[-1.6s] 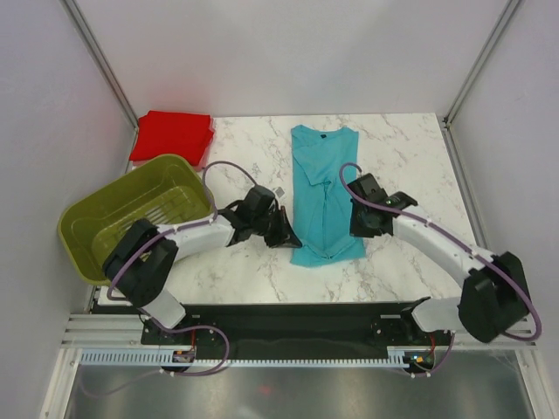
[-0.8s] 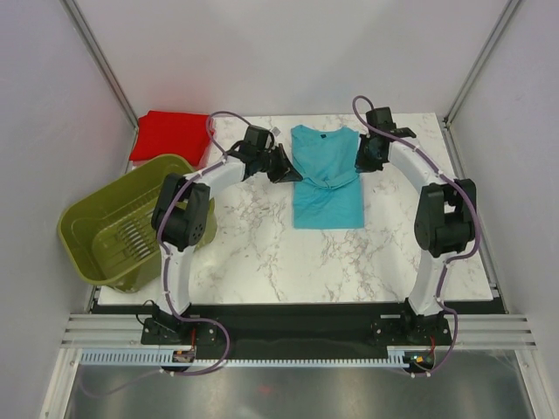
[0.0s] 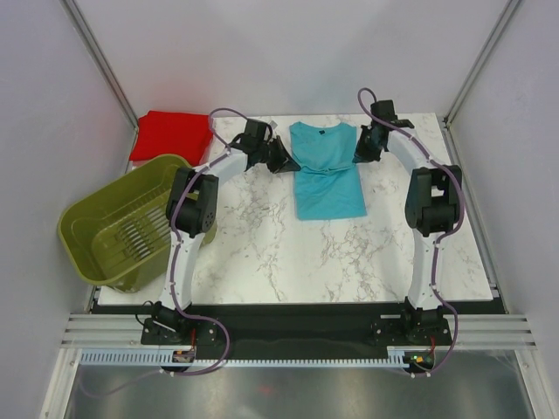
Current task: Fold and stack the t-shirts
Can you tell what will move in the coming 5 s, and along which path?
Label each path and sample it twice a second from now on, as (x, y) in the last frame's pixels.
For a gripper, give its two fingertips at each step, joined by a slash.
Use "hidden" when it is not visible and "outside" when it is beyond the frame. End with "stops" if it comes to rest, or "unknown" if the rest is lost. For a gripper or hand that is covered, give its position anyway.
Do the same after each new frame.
teal t-shirt: (328, 172) (328, 173) (328, 174) (328, 178) (333, 191) (336, 196) (336, 196) (336, 196) (336, 196) (336, 196) (335, 201)
robot's left gripper: (299, 168)/(299, 168) (287, 177)/(294, 171) (298, 214)/(307, 211) (299, 218)/(299, 218) (296, 228)/(296, 228) (294, 238)/(301, 237) (289, 239)/(298, 237) (297, 245)/(305, 243) (297, 249)/(302, 247) (296, 249)/(304, 246) (302, 245)/(303, 244)
robot's right gripper: (355, 161)/(355, 161) (361, 162)/(369, 165) (360, 206)/(367, 208) (363, 217)/(363, 217) (365, 238)/(365, 238) (365, 244)/(369, 246) (365, 249)/(372, 254) (365, 248)/(372, 254) (370, 251)/(370, 251) stops

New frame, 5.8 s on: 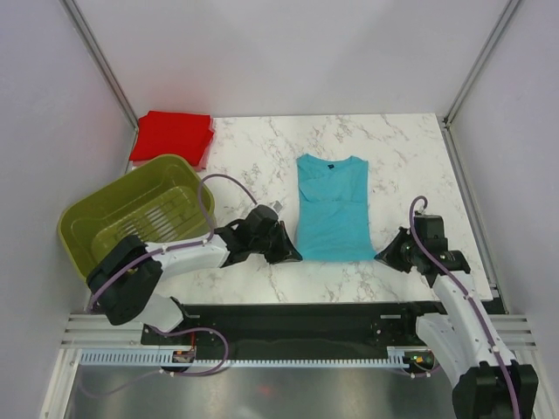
teal t-shirt: (334, 210) (334, 205) (335, 196) (332, 182) stops
robot's left gripper: (301, 257)/(301, 257) (302, 254)/(302, 254) (304, 182)/(304, 182) (304, 153)/(304, 153) (306, 147)/(306, 147) (298, 147)/(301, 145) (292, 163)/(300, 160) (298, 176)/(303, 175) (294, 178)/(301, 175) (297, 180)/(304, 178) (302, 206)/(309, 205)
robot's right gripper: (375, 257)/(375, 257) (382, 242)/(382, 242) (379, 184)/(379, 184) (368, 150)/(368, 150) (363, 148)/(363, 148) (365, 147)/(365, 147) (359, 161)/(369, 166) (358, 173)/(367, 177) (363, 175)/(365, 176) (362, 174)/(370, 179) (360, 204)/(362, 205)

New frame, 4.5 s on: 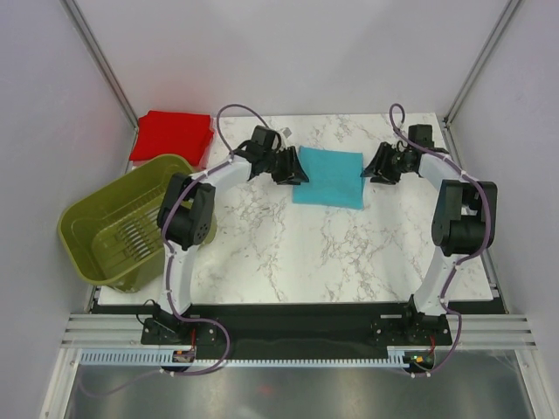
teal t-shirt: (329, 178) (331, 180) (332, 181) (332, 181) (326, 186) (323, 189) (323, 189) (317, 186) (297, 180) (283, 175) (279, 176)
robot's left gripper: (301, 183)/(309, 181) (301, 207)/(308, 205) (294, 201)/(304, 199) (299, 204)/(299, 204) (282, 213)/(293, 209) (286, 188)/(297, 185) (290, 184)/(300, 181) (294, 181)/(294, 181) (270, 164)/(270, 164) (263, 159)/(263, 159) (258, 166)/(258, 166)
robot's right gripper: (361, 176)/(370, 180) (361, 205)/(363, 205) (362, 191)/(372, 196) (360, 179)/(366, 181) (352, 185)/(353, 185) (349, 175)/(362, 182) (339, 170)/(356, 176) (336, 174)/(354, 179) (335, 176)/(352, 181) (341, 181)/(359, 184) (349, 187)/(370, 197)

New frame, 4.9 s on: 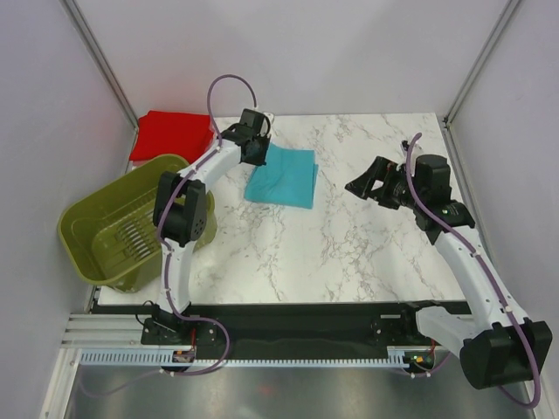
teal t-shirt: (283, 177) (269, 172) (216, 143) (208, 141) (190, 130) (183, 127) (181, 127) (177, 126) (178, 130) stops
robot's left gripper: (261, 163)/(261, 163) (248, 153)/(248, 153) (207, 119)/(207, 119) (188, 120)/(188, 120) (168, 111)/(168, 111) (157, 113)/(157, 113) (153, 120)/(153, 120) (145, 117)/(145, 117) (138, 112)/(149, 115) (175, 110)/(193, 114) (190, 125)/(190, 125)
robot's right gripper: (347, 186)/(367, 193) (354, 194)/(378, 207) (356, 184)/(382, 196) (355, 181)/(382, 192) (356, 185)/(384, 195) (354, 186)/(381, 196) (354, 187)/(382, 196) (354, 187)/(381, 196) (353, 185)/(380, 194) (349, 178)/(375, 189) (349, 179)/(375, 190)

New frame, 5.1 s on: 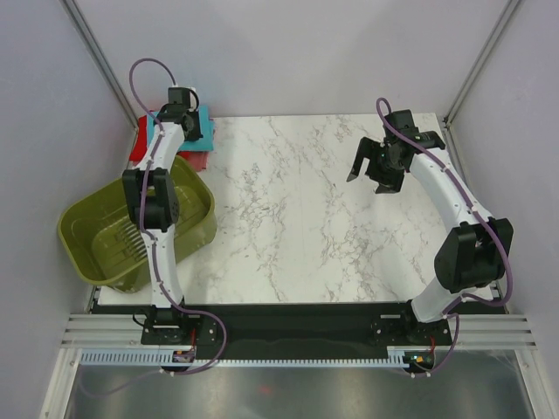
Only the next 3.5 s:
robot's left gripper: (195, 138)/(195, 138) (199, 157)/(200, 157) (196, 141)/(201, 140) (243, 140)/(260, 136) (240, 150)/(263, 146) (236, 149)/(259, 146) stops
robot's right gripper: (349, 180)/(375, 191) (347, 179)/(373, 190) (347, 173)/(372, 185) (348, 154)/(373, 167) (353, 140)/(377, 155) stops

